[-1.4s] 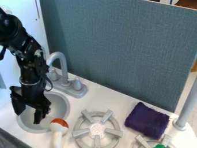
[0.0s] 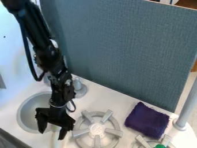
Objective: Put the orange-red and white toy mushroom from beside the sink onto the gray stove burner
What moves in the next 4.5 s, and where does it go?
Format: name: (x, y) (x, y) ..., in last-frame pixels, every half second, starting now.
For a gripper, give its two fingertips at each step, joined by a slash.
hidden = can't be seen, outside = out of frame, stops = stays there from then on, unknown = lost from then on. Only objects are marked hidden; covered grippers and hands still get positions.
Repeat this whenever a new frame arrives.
orange-red and white toy mushroom: (58, 132) (58, 132) (58, 132) (59, 128) (77, 116) (89, 116) (96, 119) stops
black robot gripper: (42, 133)/(60, 140) (42, 137)/(61, 143) (48, 144)/(60, 147) (51, 141)/(60, 144) (70, 128)/(79, 132) (82, 127)/(91, 131) (89, 129)/(98, 132) (85, 132)/(100, 137) (93, 121)/(111, 130) (113, 110)/(130, 122)

